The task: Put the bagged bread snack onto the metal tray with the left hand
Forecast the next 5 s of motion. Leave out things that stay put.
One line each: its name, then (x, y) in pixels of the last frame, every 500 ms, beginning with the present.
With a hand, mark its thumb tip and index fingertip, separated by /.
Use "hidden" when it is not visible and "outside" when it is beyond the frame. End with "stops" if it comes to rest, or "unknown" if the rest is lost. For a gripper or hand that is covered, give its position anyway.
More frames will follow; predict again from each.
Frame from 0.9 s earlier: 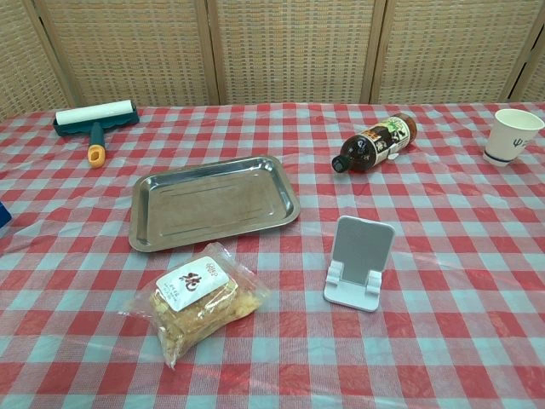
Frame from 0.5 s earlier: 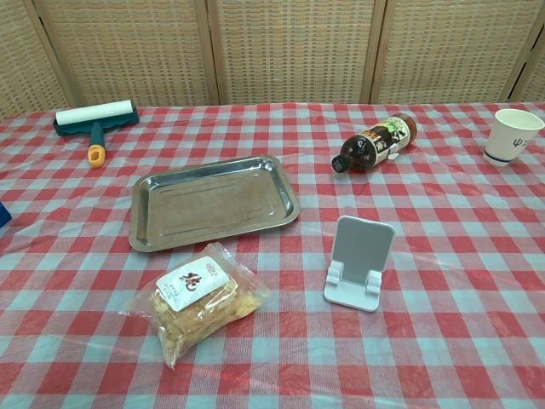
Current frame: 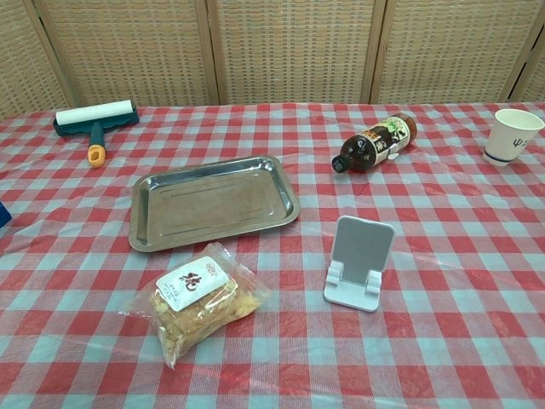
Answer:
bagged bread snack: (199, 300) (199, 300) (199, 300) (199, 300) (199, 301) (193, 285) (189, 212) (200, 174) (227, 192) stops
left robot hand: outside outside (76, 290)/(171, 181) (114, 308)/(210, 211) (153, 332)/(234, 260) (164, 321)/(226, 267) (164, 245)/(221, 187) (182, 199)/(224, 152) (196, 192)/(243, 124) (127, 178)/(166, 89) outside

